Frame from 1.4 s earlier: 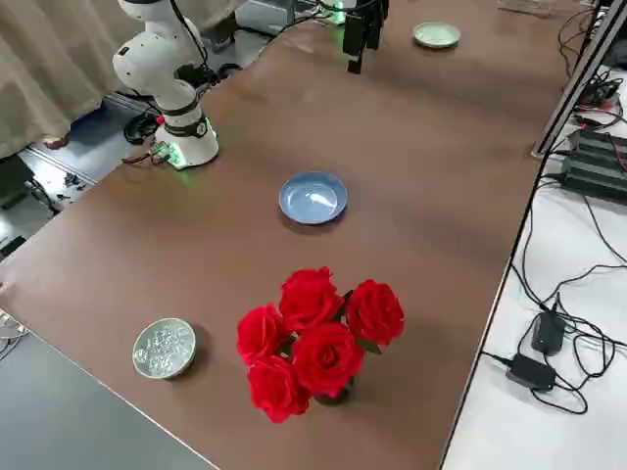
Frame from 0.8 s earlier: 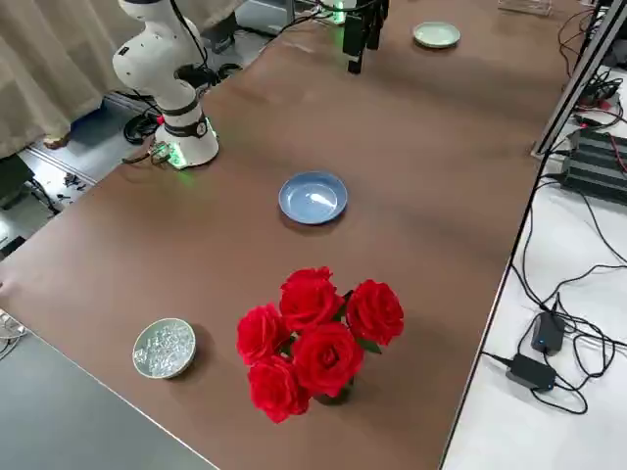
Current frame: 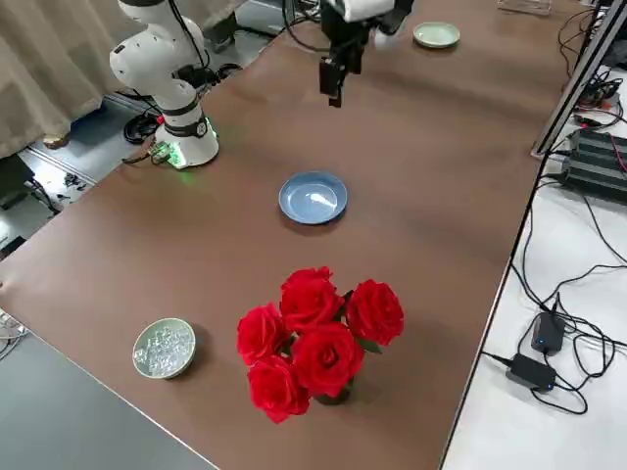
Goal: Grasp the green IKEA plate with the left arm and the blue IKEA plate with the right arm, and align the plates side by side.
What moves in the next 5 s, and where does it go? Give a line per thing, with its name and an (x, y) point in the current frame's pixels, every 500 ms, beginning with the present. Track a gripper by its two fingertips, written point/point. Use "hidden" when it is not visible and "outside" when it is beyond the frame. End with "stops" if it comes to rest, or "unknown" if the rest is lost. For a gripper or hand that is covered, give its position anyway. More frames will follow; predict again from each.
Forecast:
blue plate: (312, 198) (312, 198) (312, 198) (312, 198) (312, 198) (313, 197) (317, 195) (323, 189) (330, 182) (342, 171) (355, 161)
left gripper: (333, 107)/(337, 105) (322, 146)/(326, 144) (310, 185)/(315, 183) (304, 203)/(309, 201) (300, 206)/(305, 204) (299, 208)/(303, 206) (302, 206)/(307, 204) (309, 202)/(314, 200) (317, 195)/(322, 193) (331, 183)/(336, 181) (344, 171)/(349, 169)
right gripper: outside outside outside outside outside (452, 13)/(455, 13) (447, 21)/(450, 21) (445, 26)/(448, 26) (445, 29)/(448, 29) (440, 30)/(443, 30) (435, 30)/(438, 30)

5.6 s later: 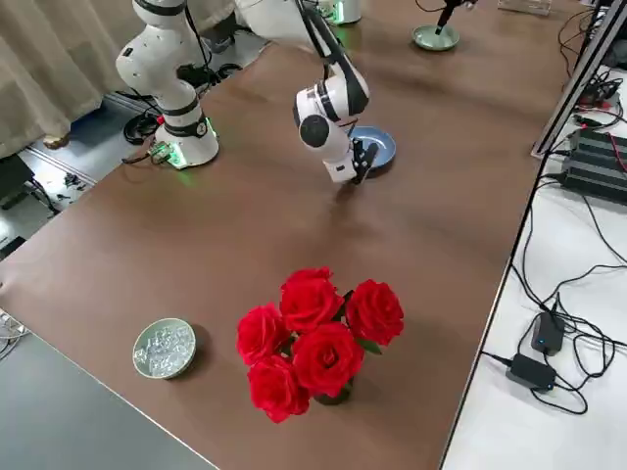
blue plate: (366, 148) (374, 137) (381, 128) (384, 122) (388, 118) (392, 113) (397, 108) (402, 106) (406, 103) (409, 101) (411, 99)
green plate: (435, 38) (434, 41) (431, 43) (429, 46) (427, 47) (426, 49) (424, 52) (423, 54) stops
left gripper: (356, 158)/(361, 156) (363, 146)/(368, 144) (369, 136)/(374, 134) (373, 130)/(377, 128) (376, 125)/(381, 123) (379, 119)/(384, 117) (383, 113)/(388, 111) (387, 109)/(392, 107) (390, 107)/(394, 105) (392, 105)/(397, 103) (394, 102)/(399, 100)
right gripper: (436, 34)/(439, 34) (439, 40)/(442, 40) (440, 45)/(443, 45) (437, 48)/(440, 48) (433, 49)/(437, 49) (430, 51)/(434, 51) (428, 54)/(432, 54) (425, 56)/(429, 56) stops

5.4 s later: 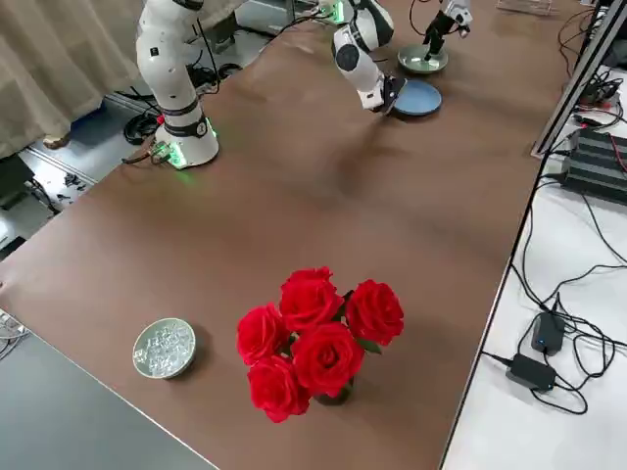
green plate: (423, 59) (422, 60) (423, 62) (425, 63) (429, 64) (433, 66) (437, 67) (439, 67) stops
left gripper: (396, 100)/(401, 98) (399, 98)/(403, 97) (400, 96)/(405, 94) (401, 94)/(405, 92) (401, 92)/(406, 90) (401, 91)/(406, 89) (401, 90)/(406, 88) (404, 90)/(409, 88) (407, 90)/(412, 88) (409, 92)/(414, 90) (412, 95)/(416, 93)
right gripper: (425, 61)/(429, 61) (423, 61)/(427, 62) (423, 62)/(427, 63) (423, 63)/(427, 64) (427, 62)/(431, 63) (433, 62)/(437, 63) (438, 62)/(442, 63) (442, 62)/(446, 63) (447, 63)/(451, 64) (452, 64)/(456, 65) (457, 64)/(460, 65)

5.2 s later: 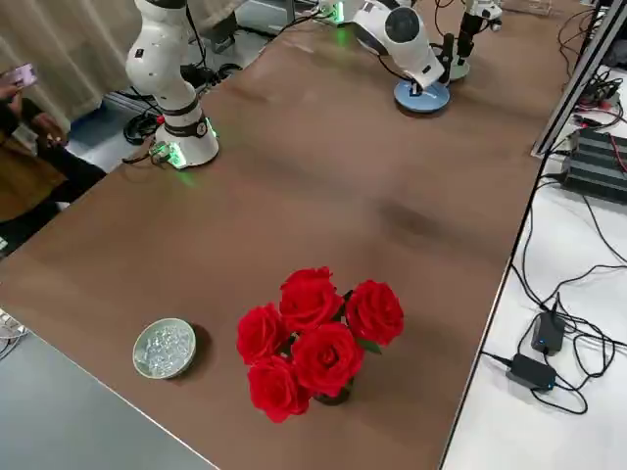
left gripper: (412, 96)/(417, 94) (399, 102)/(404, 100) (387, 108)/(391, 106) (373, 109)/(377, 108) (360, 94)/(363, 92) (346, 78)/(350, 77) (337, 63)/(341, 62) (329, 50)/(333, 49) (321, 36)/(326, 35) stops
right gripper: (458, 65)/(462, 66) (459, 66)/(463, 66) (459, 67)/(463, 67) (460, 68)/(464, 68) (463, 68)/(467, 68) (467, 68)/(470, 68) (471, 62)/(474, 62) (475, 54)/(478, 54) (479, 47)/(482, 47) outside outside

